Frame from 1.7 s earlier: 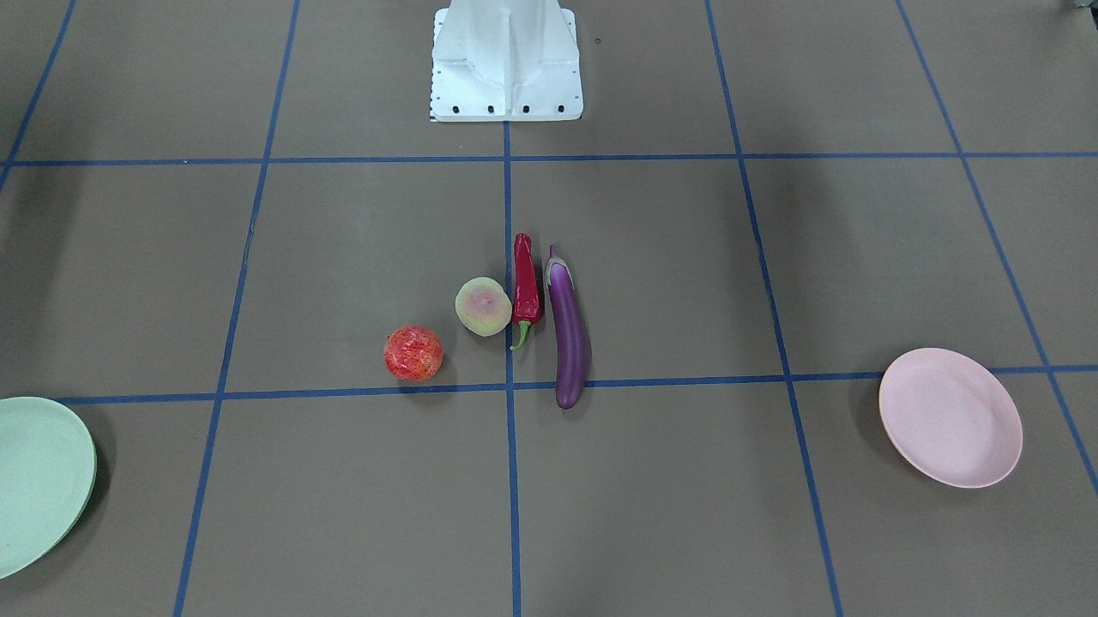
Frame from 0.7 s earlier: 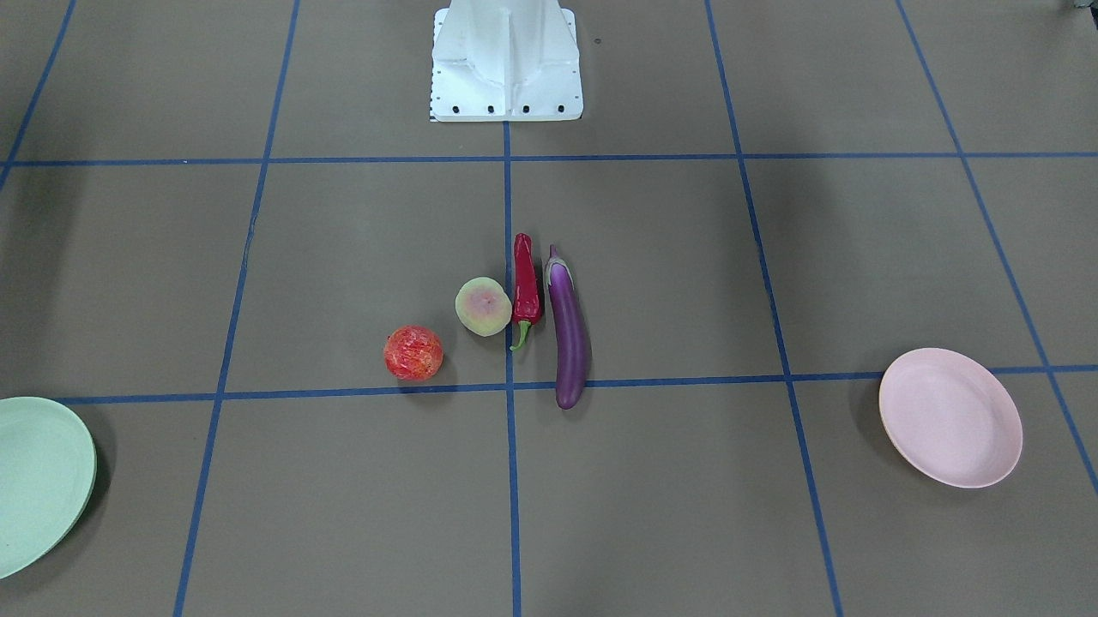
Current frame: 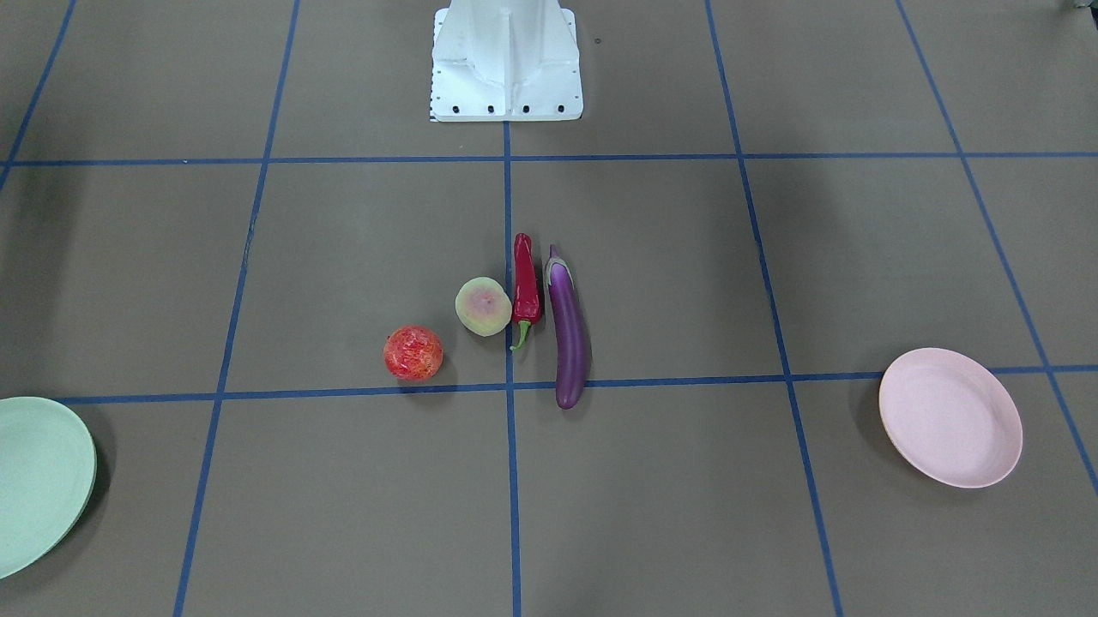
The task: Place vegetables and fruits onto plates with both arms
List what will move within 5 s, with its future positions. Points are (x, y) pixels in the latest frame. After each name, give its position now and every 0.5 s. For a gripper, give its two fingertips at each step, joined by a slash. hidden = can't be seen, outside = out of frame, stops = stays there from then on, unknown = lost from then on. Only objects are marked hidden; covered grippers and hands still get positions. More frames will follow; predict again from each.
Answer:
robot's left gripper: outside outside outside (1067, 211)/(969, 199) (824, 213)/(737, 209) (704, 272)/(627, 276) (632, 342)/(562, 350) (609, 370)/(546, 377) (595, 374)/(539, 379) (584, 369)/(537, 372) (572, 371)/(547, 372)

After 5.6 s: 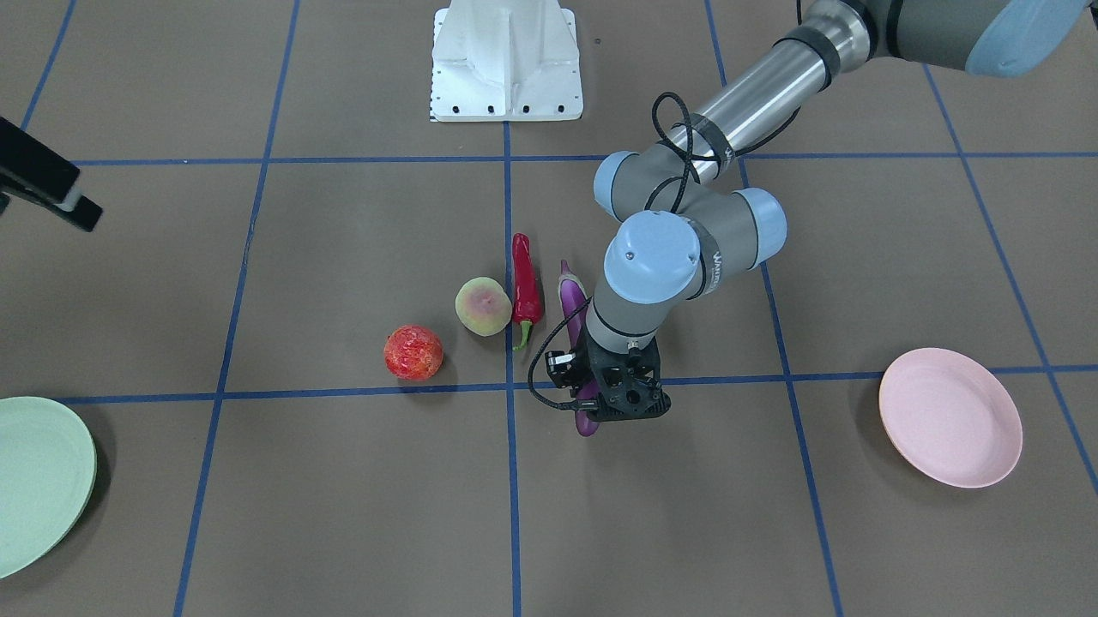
purple eggplant: (580, 350) (594, 362) (609, 375) (705, 400) (802, 425) (885, 444) (931, 450) (959, 452) (974, 450) (985, 446) (987, 434)
robot's left gripper: (596, 390)/(569, 391) (614, 405)/(587, 407) (640, 423)/(613, 425) (712, 452)/(683, 455) (829, 479)/(798, 482) (914, 495)/(880, 497) (960, 503)/(925, 505) (986, 500)/(952, 501) (995, 500)/(961, 501) (1016, 496)/(981, 497) (1037, 485)/(1003, 486)
robot's right gripper: (77, 215)/outside (286, 267)/(202, 258) (373, 295)/(295, 291) (408, 342)/(335, 339) (436, 369)/(366, 366) (453, 361)/(384, 360) (454, 361)/(387, 360) (446, 367)/(381, 365) (443, 368)/(378, 365) (444, 362)/(381, 358) (435, 360)/(380, 356)

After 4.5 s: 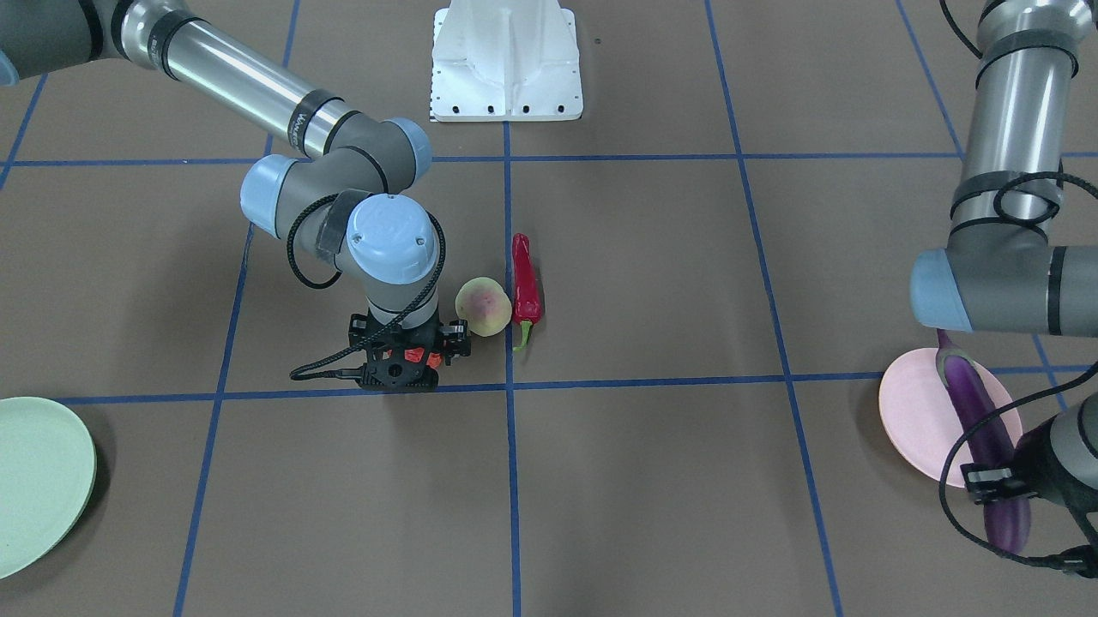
purple eggplant: (986, 446) (987, 433) (988, 420) (990, 411) (995, 411) (1000, 411) stops
round red fruit: (414, 353) (395, 361) (376, 370) (348, 382) (297, 405) (246, 428) (174, 457) (49, 506) (27, 505) (13, 500) (2, 498)
robot's left gripper: (1019, 496)/(984, 497) (1037, 483)/(1003, 484) (1017, 458)/(984, 458) (1006, 449)/(973, 446) (1045, 455)/(966, 448) (1079, 438)/(993, 433) (1076, 385)/(976, 384) (995, 312)/(892, 315) (819, 250)/(723, 259) (695, 231)/(606, 242) (666, 231)/(580, 243)
robot's right gripper: (444, 361)/(381, 357) (434, 360)/(378, 356) (411, 376)/(350, 369) (386, 393)/(320, 385) (341, 420)/(271, 408) (284, 445)/(210, 435) (174, 481)/(91, 477) (82, 516)/outside (34, 538)/outside (2, 522)/outside (15, 503)/outside

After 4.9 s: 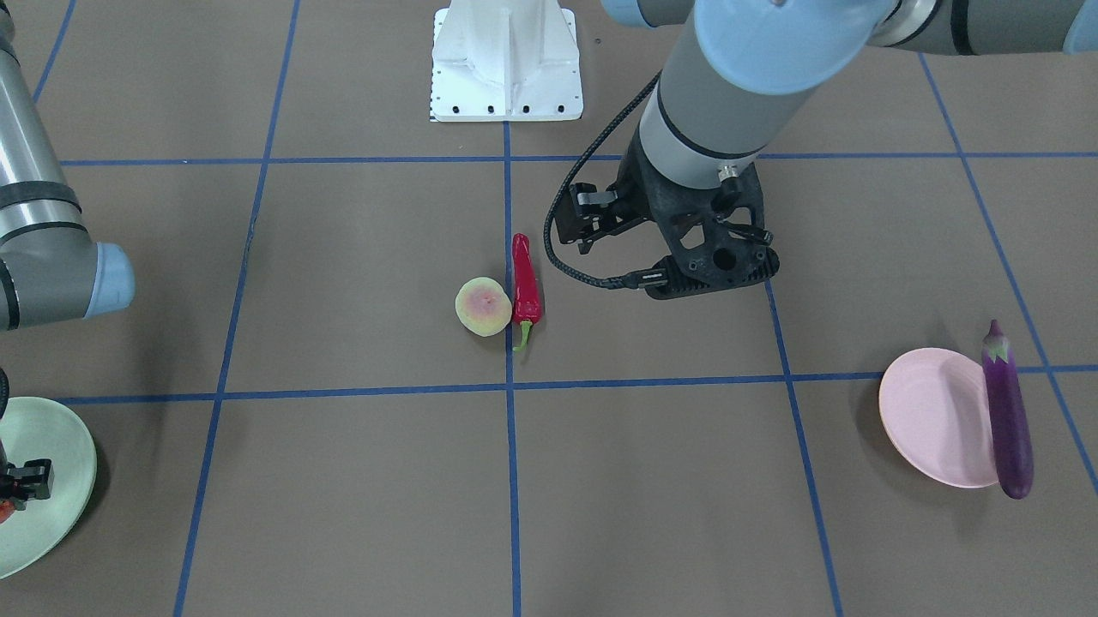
red chili pepper: (525, 290) (525, 290) (525, 290) (525, 290) (525, 290) (525, 290) (525, 290) (539, 303) (562, 321) (594, 343) (690, 367)
robot's left gripper: (671, 231)/(584, 243) (642, 230)/(560, 242) (596, 224)/(523, 235) (567, 222)/(502, 231) (549, 237)/(488, 245) (541, 255)/(485, 261) (543, 265)/(499, 268) (527, 270)/(511, 271) (563, 298)/(547, 300) (627, 330)/(609, 332) (704, 356)/(685, 358)
robot's right gripper: (6, 508)/outside (43, 493)/outside (54, 490)/outside (54, 480)/outside (33, 433)/outside (13, 378)/outside (8, 355)/outside outside (42, 304)/outside (247, 285)/(162, 284) (393, 277)/(309, 278)

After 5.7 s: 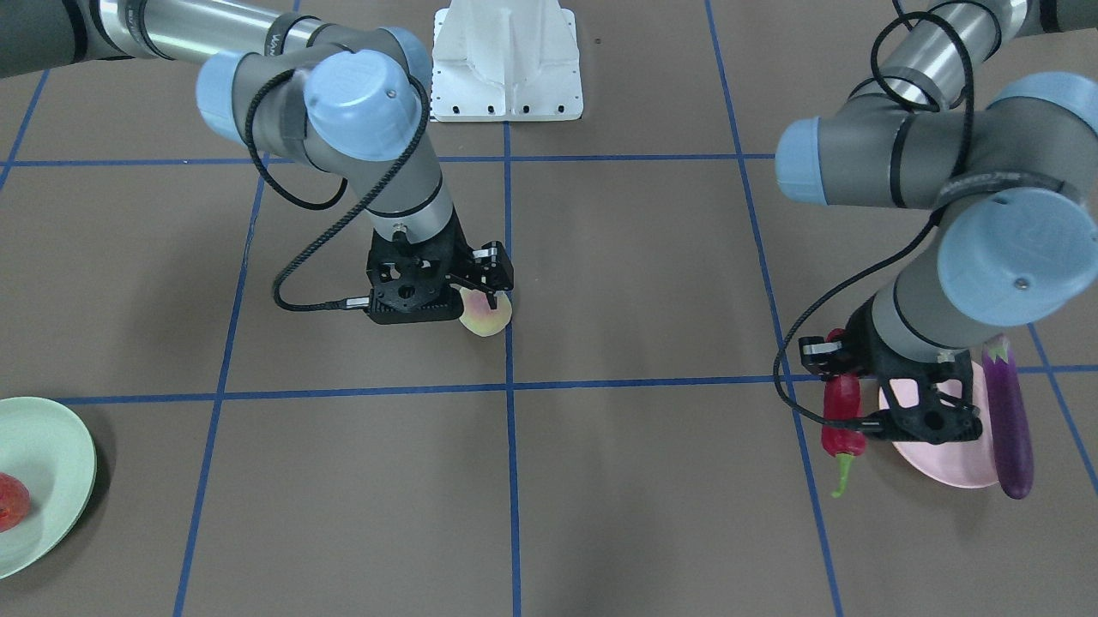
red chili pepper: (841, 406) (909, 420) (961, 433) (980, 442) (985, 445) (982, 444) (978, 442) stops
yellow-pink peach: (484, 307) (484, 307) (484, 307) (484, 307) (484, 307) (484, 307) (483, 307) (483, 308) (471, 306) (338, 335) (197, 366)
robot's left gripper: (848, 374)/(827, 374) (925, 387)/(903, 387) (972, 399)/(949, 398) (986, 410)/(963, 409) (996, 420)/(974, 419) (990, 416)/(968, 414) (999, 417)/(965, 415) (1022, 423)/(943, 417) (1017, 428)/(936, 421) (998, 421)/(917, 412) (974, 375)/(894, 363)
robot's right gripper: (493, 305)/(422, 309) (506, 303)/(439, 308) (508, 303)/(443, 308) (508, 301)/(444, 306) (509, 299)/(447, 305) (507, 305)/(446, 311) (506, 307)/(446, 314) (506, 308)/(455, 314) (498, 306)/(441, 312) (415, 301)/(347, 305) (234, 350)/(154, 359)

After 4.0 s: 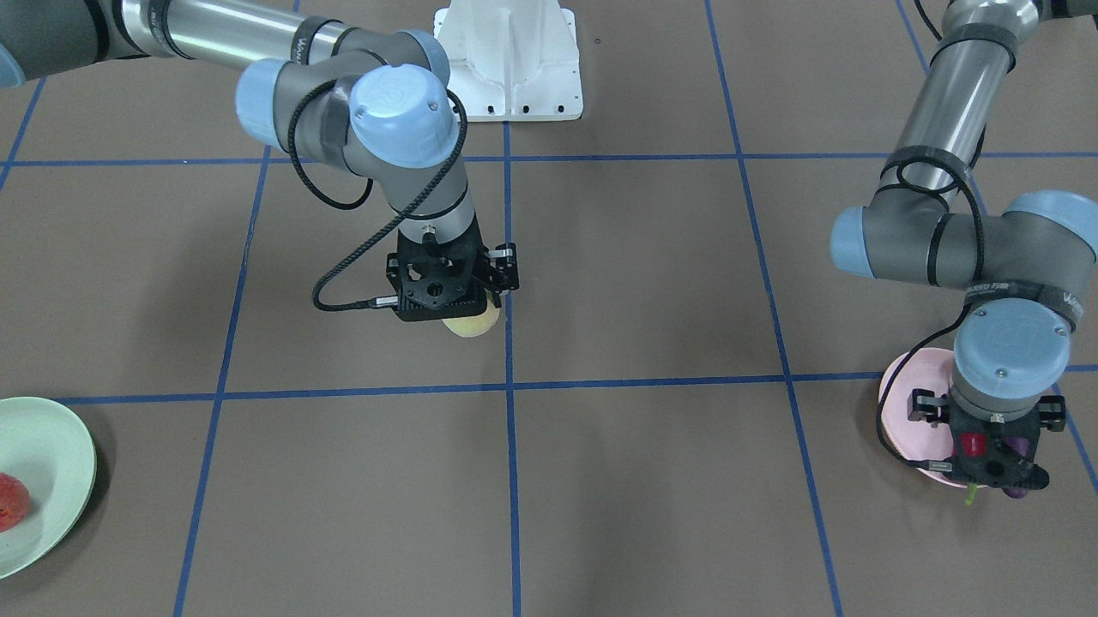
yellow-pink peach: (468, 305) (328, 337) (187, 369) (81, 396) (55, 415) (29, 433) stops
robot's left gripper: (1017, 428)/(935, 421) (995, 419)/(915, 410) (975, 372)/(895, 359) (1060, 347)/(970, 333) outside/(1090, 300) outside outside outside outside outside outside
robot's right gripper: (495, 305)/(437, 310) (405, 304)/(335, 307) (220, 353)/(139, 363) (101, 399)/(14, 415) (62, 443)/outside (35, 438)/outside (39, 431)/outside (21, 420)/outside outside outside outside

